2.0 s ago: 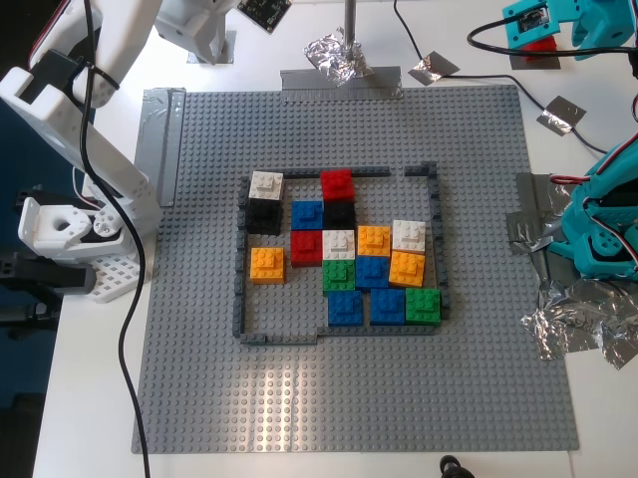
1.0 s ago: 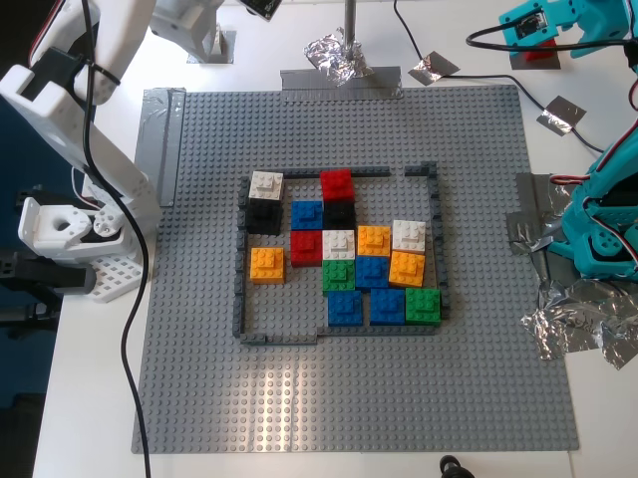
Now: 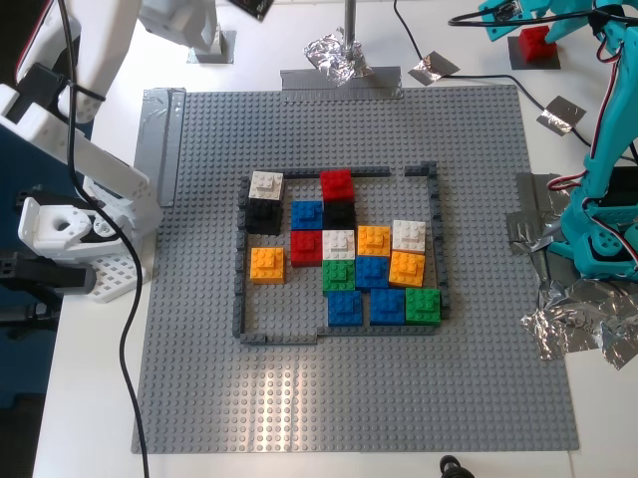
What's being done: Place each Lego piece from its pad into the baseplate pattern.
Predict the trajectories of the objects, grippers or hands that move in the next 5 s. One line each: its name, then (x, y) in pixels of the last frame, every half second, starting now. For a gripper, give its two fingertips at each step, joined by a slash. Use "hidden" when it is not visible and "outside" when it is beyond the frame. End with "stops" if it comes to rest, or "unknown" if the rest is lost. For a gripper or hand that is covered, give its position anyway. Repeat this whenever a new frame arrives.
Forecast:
white Lego block: (207, 39) (207, 39) (207, 39) (207, 39) (207, 39) (207, 39) (207, 39) (206, 40) (223, 46) (248, 108) (287, 155)
red Lego block: (537, 44) (537, 44) (538, 45) (540, 47) (537, 41) (514, 25) (478, 36) hidden (415, 100) (398, 156) (399, 181)
left gripper: (204, 50)/(210, 28) (193, 26)/(199, 3) (192, 42)/(198, 12) (199, 42)/(206, 20) (204, 42)/(212, 24) (206, 42)/(214, 26) (205, 41)/(212, 26) (203, 42)/(210, 27) (217, 47)/(227, 36) (237, 109)/(252, 98) (277, 156)/(293, 148)
right gripper: (546, 41)/(527, 20) (541, 42)/(525, 22) (540, 48)/(529, 28) (540, 48)/(534, 31) (537, 40)/(531, 26) (516, 29)/(509, 14) (484, 39)/(475, 26) (459, 59)/(448, 48) (423, 101)/(411, 90) (408, 155)/(392, 148) (408, 178)/(391, 175)

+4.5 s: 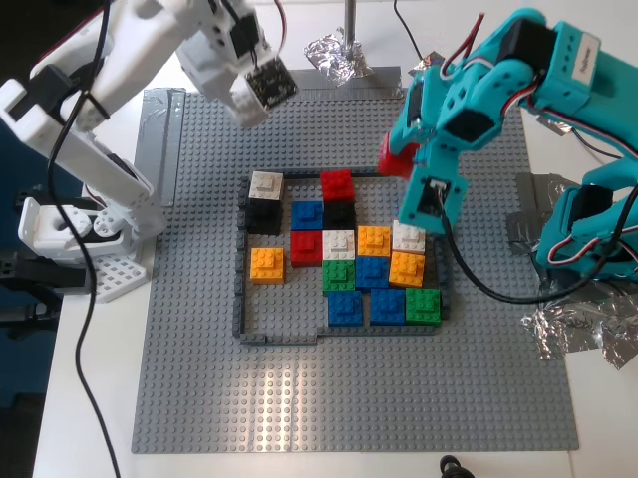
white Lego block: (248, 108) (287, 155) (291, 166) (295, 177) (299, 187) stops
red Lego block: (398, 156) (399, 181) (390, 190) (381, 198) (373, 206) (373, 203) (373, 205) (373, 210) stops
left gripper: (237, 109)/(252, 98) (277, 156)/(293, 148) (281, 166)/(297, 159) (285, 176)/(301, 169) (288, 185)/(305, 178) (226, 135)/(244, 121) (186, 100)/(200, 78) (176, 80)/(186, 56) (176, 63)/(185, 39) (170, 54)/(177, 30) (163, 47)/(168, 22)
right gripper: (408, 155)/(392, 148) (408, 178)/(391, 175) (399, 187)/(381, 184) (389, 195)/(372, 193) (381, 203)/(363, 201) (381, 200)/(363, 198) (381, 202)/(362, 200) (381, 202)/(358, 200) (381, 198)/(352, 193) (422, 159)/(396, 148) (473, 111)/(453, 94)

